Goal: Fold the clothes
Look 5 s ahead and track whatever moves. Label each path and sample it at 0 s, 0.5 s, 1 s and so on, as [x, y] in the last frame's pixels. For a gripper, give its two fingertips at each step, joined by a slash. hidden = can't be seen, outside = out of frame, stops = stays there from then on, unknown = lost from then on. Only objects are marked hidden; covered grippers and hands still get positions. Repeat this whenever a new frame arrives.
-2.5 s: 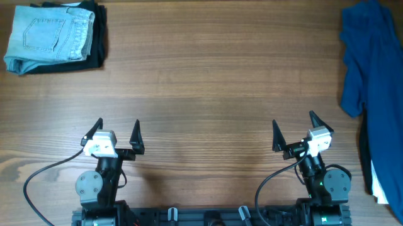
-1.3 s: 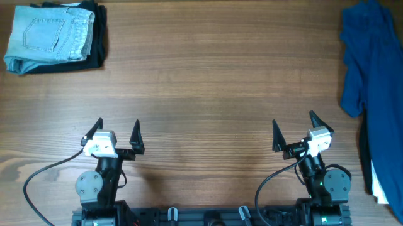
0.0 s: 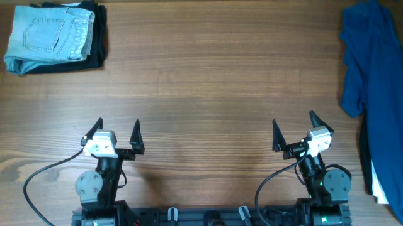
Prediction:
blue polo shirt: [380, 91] [380, 91] [380, 91] [380, 91] [380, 91] [380, 90] [378, 88] [381, 83] [366, 95] [318, 100] [277, 105]
robot's left gripper: [102, 119]/[136, 120] [105, 120]/[136, 120] [98, 101]/[130, 96] [123, 108]/[148, 99] [126, 111]/[150, 101] [126, 110]/[150, 101] [126, 110]/[150, 100] [126, 109]/[150, 99] [126, 108]/[150, 98] [126, 108]/[150, 98] [89, 110]/[110, 93]
robot's right gripper: [275, 121]/[309, 112] [282, 114]/[317, 107] [285, 70]/[322, 64] [267, 79]/[294, 83] [326, 82]/[349, 99] [333, 93]/[348, 104] [340, 93]/[341, 93] [354, 45]/[355, 45] [310, 31]/[310, 31] [239, 16]/[240, 16] [160, 55]/[160, 55]

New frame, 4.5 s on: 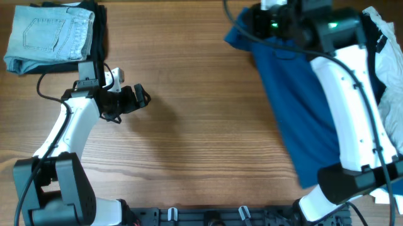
blue polo shirt: [318, 100] [277, 105] [230, 113] [227, 114] [227, 114] [227, 114] [230, 111] [238, 99] stops
robot's left gripper: [126, 108]/[150, 98] [89, 110]/[110, 93] [71, 112]/[90, 92] [86, 103]/[107, 87] [105, 97]/[130, 87] [104, 97]/[129, 87] [104, 97]/[129, 87] [104, 97]/[129, 87] [112, 100]/[136, 92] [129, 94]/[147, 89] [139, 97]/[139, 97]
robot's right gripper: [239, 16]/[240, 16] [160, 55]/[160, 55] [108, 112]/[128, 92] [202, 44]/[232, 37] [202, 59]/[222, 51] [195, 66]/[212, 58] [222, 43]/[222, 43] [242, 4]/[249, 3] [235, 16]/[266, 13] [239, 35]/[260, 36] [248, 74]/[275, 76]

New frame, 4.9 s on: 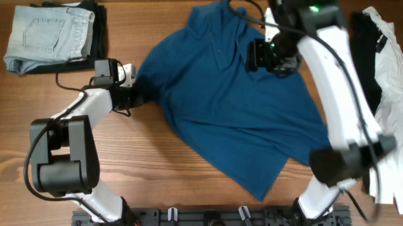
blue polo shirt: [238, 99] [232, 99] [219, 101] [214, 102] [214, 102] [214, 102] [214, 102] [214, 102] [214, 102] [214, 102] [211, 94]
robot's left gripper: [144, 97]/[144, 97] [133, 97]/[133, 97] [117, 102]/[118, 101] [109, 108]/[109, 108] [107, 110]/[107, 110] [107, 110]/[107, 110] [121, 112]/[121, 112] [122, 110]/[122, 110] [121, 107]/[121, 107] stops
robot's right gripper: [247, 68]/[271, 70] [235, 116]/[262, 117] [219, 123]/[245, 125] [217, 118]/[245, 119] [218, 118]/[246, 119] [217, 117]/[245, 118] [215, 114]/[243, 116] [227, 143]/[257, 146] [221, 193]/[248, 190] [230, 197]/[248, 200] [239, 176]/[239, 176]

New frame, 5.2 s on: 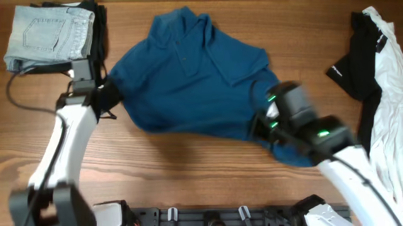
blue polo shirt: [209, 89] [220, 89] [185, 132] [196, 116] [207, 93] stops
robot's left gripper: [110, 96]/[110, 95] [63, 59]/[63, 59] [12, 87]/[12, 87] [46, 30]/[46, 30] outside [153, 6]/[153, 6] [145, 14]/[147, 13] [135, 13]/[157, 12] [146, 3]/outside [146, 16]/[164, 10] [147, 28]/[162, 22]
robot's right gripper: [252, 121]/[252, 122] [335, 71]/[336, 71] outside [374, 54]/[375, 54] [310, 21]/[310, 21] [300, 20]/[301, 20] [303, 27]/[304, 27] [303, 28]/[303, 28] [299, 30]/[305, 32] [295, 31]/[308, 35] [295, 31]/[308, 35]

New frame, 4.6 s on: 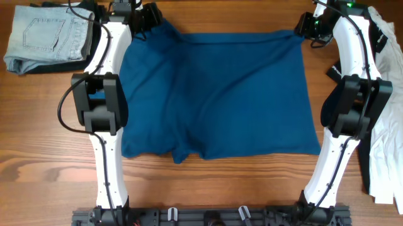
blue polo shirt: [210, 92] [210, 92] [210, 92] [210, 92] [210, 92] [210, 92] [209, 90] [207, 95] [204, 105] stops
robot's left gripper: [146, 20]/[162, 13] [146, 27]/[160, 21] [152, 22]/[152, 22] [148, 14]/[148, 14] [148, 14]/[148, 14] [148, 14]/[148, 14] [145, 12]/[145, 12] [123, 10]/[123, 10] [116, 62]/[116, 62] [117, 86]/[117, 86] [116, 88]/[139, 79]
robot's right gripper: [295, 31]/[308, 35] [294, 31]/[308, 35] [294, 31]/[309, 35] [298, 24]/[313, 28] [292, 33]/[306, 37] [296, 26]/[304, 29] [302, 32]/[302, 32] [315, 28]/[316, 28] [310, 58]/[311, 58] [307, 67]/[307, 67] [298, 64]/[316, 69]

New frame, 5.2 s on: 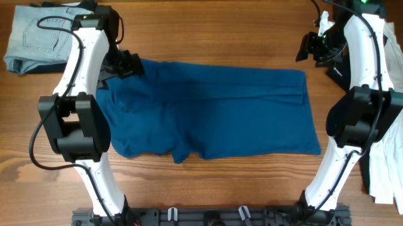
robot's left gripper: [111, 87]/[139, 77] [85, 72]/[117, 66] [98, 88]/[132, 79] [105, 117]/[139, 101] [151, 160]/[173, 150] [163, 164]/[173, 158] [146, 142]/[158, 134] [145, 143]/[154, 137] [141, 144]/[149, 140] [136, 144]/[143, 140] [127, 143]/[135, 139]
robot's right gripper: [297, 60]/[315, 65] [308, 39]/[334, 47] [292, 54]/[324, 61] [281, 80]/[312, 88] [273, 93]/[301, 101] [272, 91]/[301, 98] [272, 91]/[301, 97] [272, 88]/[300, 94] stops

